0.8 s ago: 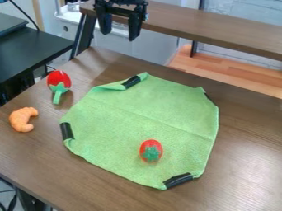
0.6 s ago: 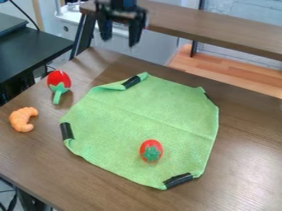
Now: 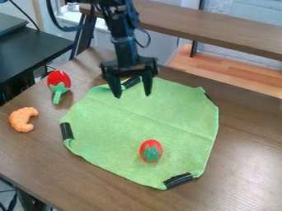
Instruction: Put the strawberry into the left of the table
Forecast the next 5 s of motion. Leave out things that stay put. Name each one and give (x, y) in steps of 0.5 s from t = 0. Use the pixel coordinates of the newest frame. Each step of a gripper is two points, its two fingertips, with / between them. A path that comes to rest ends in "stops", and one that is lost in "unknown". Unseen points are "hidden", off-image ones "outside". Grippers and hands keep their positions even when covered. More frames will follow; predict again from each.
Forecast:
red toy strawberry: (151, 151) (151, 151) (151, 151) (151, 151) (150, 151) (150, 152) (151, 154) (152, 155) (151, 155) (149, 155) (143, 155)
black robot gripper: (118, 98)/(148, 96) (136, 120)/(168, 118) (134, 132)/(167, 130) (133, 145)/(165, 143) (132, 152)/(164, 149) (134, 154)/(164, 151) (139, 153)/(164, 152) (142, 153)/(164, 153) (137, 152)/(165, 158) (132, 151)/(163, 162) (129, 152)/(157, 162)

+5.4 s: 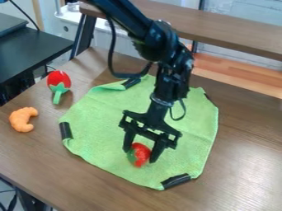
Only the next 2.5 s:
red toy strawberry: (139, 155) (176, 147) (207, 149) (227, 160) (245, 158) (262, 163)
black robot gripper: (126, 152)/(151, 163) (161, 145)/(189, 156) (192, 146)/(221, 158) (210, 154)/(240, 166) (217, 135)/(252, 145) (206, 111)/(242, 118)

